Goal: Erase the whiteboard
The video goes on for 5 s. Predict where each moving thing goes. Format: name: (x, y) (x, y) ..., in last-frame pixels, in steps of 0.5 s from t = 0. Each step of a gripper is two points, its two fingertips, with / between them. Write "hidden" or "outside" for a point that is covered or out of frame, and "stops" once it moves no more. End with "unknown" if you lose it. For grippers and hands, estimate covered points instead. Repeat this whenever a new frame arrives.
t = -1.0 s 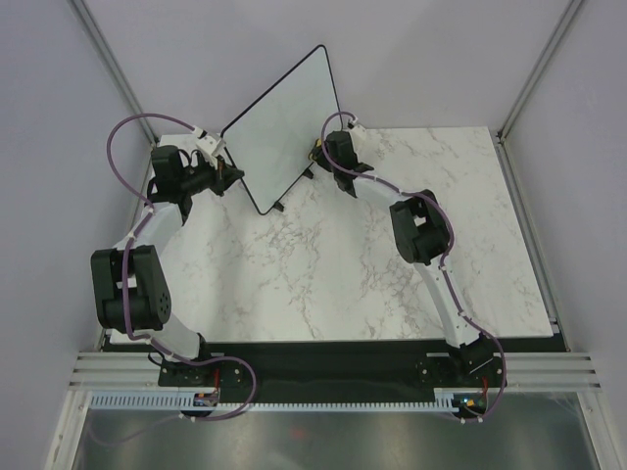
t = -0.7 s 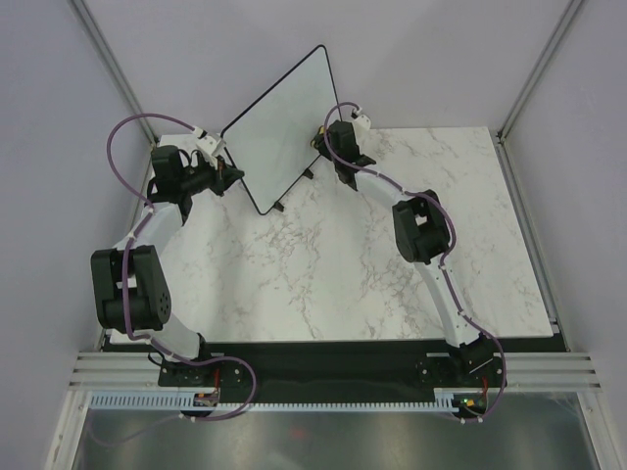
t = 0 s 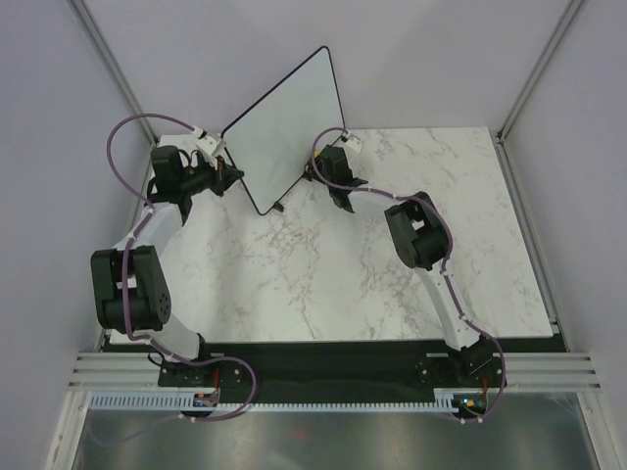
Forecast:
black-framed whiteboard: (285, 130) (284, 130) (284, 130) (284, 130) (284, 130) (284, 130) (282, 131) (273, 134) stops
yellow eraser: (315, 158) (300, 159) (300, 159) (301, 160) hidden hidden hidden hidden hidden hidden (294, 170)
robot's left gripper: (240, 171)/(241, 172) (240, 171)/(240, 171) (239, 171)/(239, 171) (239, 171)/(239, 171) (239, 171)/(240, 171) (239, 171)/(239, 171) (238, 171)/(238, 171) (229, 177)/(229, 177) stops
robot's right gripper: (310, 163)/(316, 166) (295, 164)/(302, 166) (295, 147)/(302, 149) (298, 173)/(305, 175) (300, 173)/(307, 175) (306, 153)/(313, 156) (303, 163)/(310, 165) (296, 171)/(303, 173) (291, 173)/(299, 174) (289, 166)/(296, 168) (290, 178)/(298, 179)

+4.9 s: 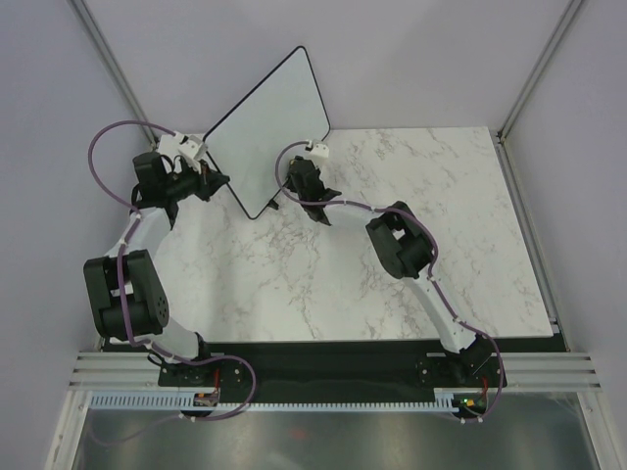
black-framed whiteboard: (269, 133) (276, 136) (270, 138) (268, 140) (268, 141) (266, 142) (264, 143) (259, 147) stops
yellow eraser: (293, 169) (302, 169) (319, 160) (358, 173) (418, 202) (433, 205) stops
robot's left gripper: (226, 177)/(226, 177) (217, 183)/(217, 183) (214, 177)/(215, 177) (212, 177)/(212, 177) (211, 176)/(211, 176) (207, 177)/(207, 177) (205, 177)/(207, 178) (195, 176)/(203, 179) (189, 173)/(207, 179) (184, 170)/(206, 178) (165, 197)/(195, 201)
robot's right gripper: (290, 173)/(297, 175) (305, 170)/(312, 170) (317, 166)/(324, 166) (357, 181)/(364, 182) (416, 201)/(424, 201) (430, 205)/(438, 206) (421, 206)/(443, 209) (420, 208)/(441, 212) (418, 208)/(444, 212) (419, 205)/(447, 210) (429, 188)/(460, 196)

